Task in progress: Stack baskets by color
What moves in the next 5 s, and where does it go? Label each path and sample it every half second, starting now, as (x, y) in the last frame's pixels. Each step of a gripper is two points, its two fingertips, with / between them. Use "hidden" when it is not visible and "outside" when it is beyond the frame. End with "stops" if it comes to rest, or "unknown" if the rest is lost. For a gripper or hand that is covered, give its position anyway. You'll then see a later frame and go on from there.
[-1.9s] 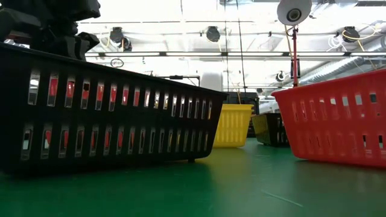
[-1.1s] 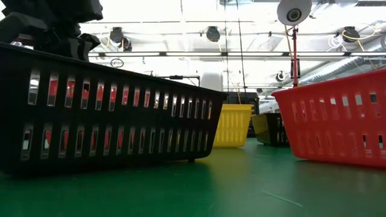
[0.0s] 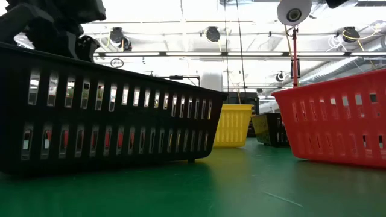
black slotted basket: (109, 112) (109, 112) (109, 112) (109, 112) (110, 112) (114, 112) (118, 113) (118, 112) (124, 78) (162, 44) (218, 26)
robot's left gripper: (101, 88)/(91, 89) (111, 52)/(106, 49) (112, 53)/(107, 50) (113, 53)/(109, 51) (114, 53)/(109, 51) (114, 53)/(109, 51) (114, 53)/(109, 52) (114, 53)/(109, 52) (114, 53)/(109, 52) (114, 53)/(109, 52) (117, 50)/(112, 48)
robot's right gripper: outside/(297, 5) outside outside/(168, 27) (149, 55)/(140, 67) (136, 100)/(128, 103) (134, 102)/(130, 102) (140, 107)/(137, 107) (157, 136)/(154, 135) (150, 100)/(149, 100) (199, 8)/(199, 8) outside

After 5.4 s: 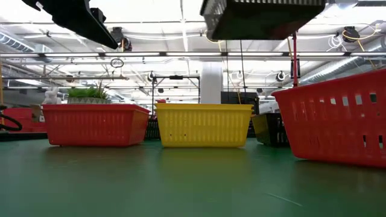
black slotted basket: (264, 11) (277, 18) (291, 24) (300, 41) (300, 71) (300, 92) (299, 99) (299, 101) (303, 107) (304, 113) (305, 120)
robot's left gripper: (118, 48)/(113, 46) (118, 48)/(113, 46) (118, 48)/(113, 46) (120, 50)/(116, 48) (121, 51)/(117, 49) (121, 51)/(117, 49) (121, 51)/(117, 49) (121, 51)/(117, 49) (121, 51)/(117, 49) (121, 51)/(117, 49) (126, 46)/(122, 43)
robot's right gripper: outside (294, 5)/(294, 6) (301, 13)/(301, 13) (306, 47)/(306, 47) (305, 75)/(305, 75) (305, 95)/(305, 95) (304, 103)/(304, 103) (302, 104)/(301, 104) (306, 106)/(302, 105) (307, 106)/(300, 104) (299, 81)/(293, 85)

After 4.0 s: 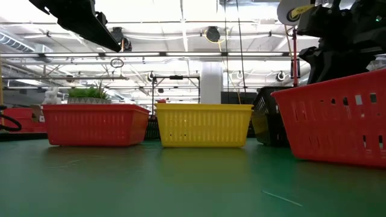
black slotted basket: (303, 107) (304, 113) (305, 120) (306, 126) stops
red slotted basket: (345, 118) (345, 118) (345, 118) (345, 118) (345, 118) (345, 118) (345, 118) (345, 118) (345, 116) (343, 106) (324, 76)
robot's left gripper: (121, 51)/(117, 49) (121, 51)/(117, 49) (126, 46)/(122, 43) (132, 50)/(132, 47) (135, 51)/(135, 48) (135, 52)/(135, 49) (135, 52)/(135, 49) (135, 51)/(135, 48) (136, 50)/(136, 46) (137, 49)/(136, 46) (146, 30)/(146, 24)
robot's right gripper: (306, 106)/(302, 105) (307, 106)/(300, 104) (299, 81)/(293, 85) (322, 43)/(310, 53) (360, 41)/(336, 56) (320, 44)/(308, 55) outside/(360, 59) outside outside outside outside

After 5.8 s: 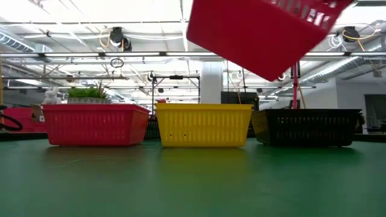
red slotted basket: (267, 23) (246, 27) (242, 31) (241, 32) (240, 32) (215, 29) (176, 20) (151, 1) (135, 11) (111, 37) (103, 56)
robot's left gripper: outside outside outside (233, 12)/(234, 7) (234, 12)/(235, 9) (224, 8)/(224, 8) outside outside outside (101, 18)/(99, 17) (91, 44)/(90, 44)
robot's right gripper: (325, 10)/(324, 11) (286, 25)/(286, 26) (281, 34)/(281, 34) (276, 36)/(276, 36) (275, 35)/(275, 35) (277, 3)/(273, 9) outside outside outside outside outside/(293, 3)

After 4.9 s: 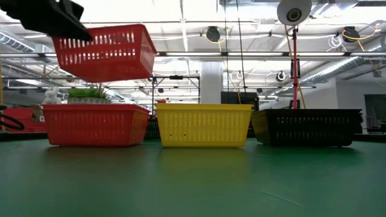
red slotted basket: (104, 53) (101, 68) (98, 77) (98, 91) (97, 111) (96, 120) stops
robot's left gripper: (93, 39)/(91, 39) (89, 56)/(87, 56) (85, 64)/(85, 64) (85, 86)/(85, 86) (94, 86)/(84, 89) (107, 65)/(98, 62) (116, 72)/(113, 72) (112, 93)/(108, 95) (112, 114)/(107, 118) (116, 119)/(109, 124) (120, 117)/(113, 121)

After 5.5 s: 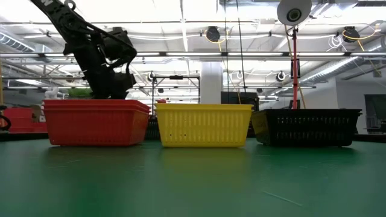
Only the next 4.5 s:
black slotted basket: (153, 127) (154, 121) (163, 93) (176, 56) (183, 46) (183, 51) (183, 51) (188, 52) (193, 52) (229, 36)
robot's left gripper: (125, 121)/(118, 126) (125, 121)/(125, 121) (139, 82)/(139, 82) (145, 45)/(145, 45) (150, 43)/(150, 44) (149, 47)/(149, 47) (148, 48)/(148, 48) (148, 48)/(148, 48) (152, 39)/(150, 46) (152, 32)/(152, 44)
robot's right gripper: outside/(291, 5) outside/(291, 6) (279, 2)/(271, 11) outside outside (191, 33)/(190, 32) (191, 37)/(189, 37) (196, 57)/(195, 57) (199, 57)/(199, 57) (237, 37)/(237, 37)

